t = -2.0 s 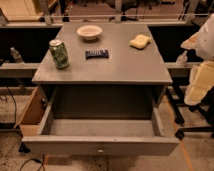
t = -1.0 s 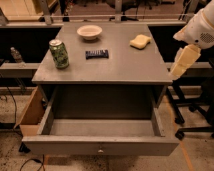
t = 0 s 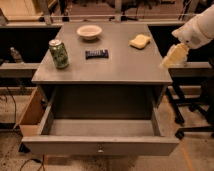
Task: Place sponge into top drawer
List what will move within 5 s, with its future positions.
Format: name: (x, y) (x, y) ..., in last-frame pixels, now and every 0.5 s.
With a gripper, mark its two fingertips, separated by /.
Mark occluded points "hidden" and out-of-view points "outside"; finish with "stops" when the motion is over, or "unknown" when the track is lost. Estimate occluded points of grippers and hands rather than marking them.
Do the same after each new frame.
yellow sponge: (140, 42) (140, 42) (140, 42) (140, 42) (140, 42) (138, 41) (136, 40) (139, 39) (143, 43) (146, 46) (145, 48)
robot gripper: (162, 67)/(167, 55) (151, 55)/(156, 46) (141, 48)/(146, 39) (135, 47)/(140, 38) (131, 48)/(136, 39) (131, 47)/(135, 39) (132, 46)/(134, 40) (136, 45)/(138, 39) (142, 49)/(144, 43) (146, 53)/(147, 47) (145, 55)/(146, 48)

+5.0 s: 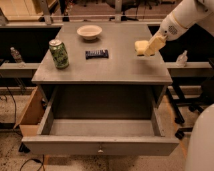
yellow sponge: (145, 48) (147, 54) (146, 64) (145, 77) (143, 90) (133, 101) (127, 106) (127, 105) (127, 104) (131, 118) (132, 123)
robot gripper: (145, 55)/(146, 48) (148, 62)/(149, 54) (148, 73)/(149, 65) (147, 87)/(147, 78) (146, 100)/(146, 91) (137, 111)/(136, 102) (129, 116)/(129, 107) (129, 115)/(129, 106) (129, 114)/(129, 106) (129, 123)/(130, 110) (131, 125)/(133, 110)

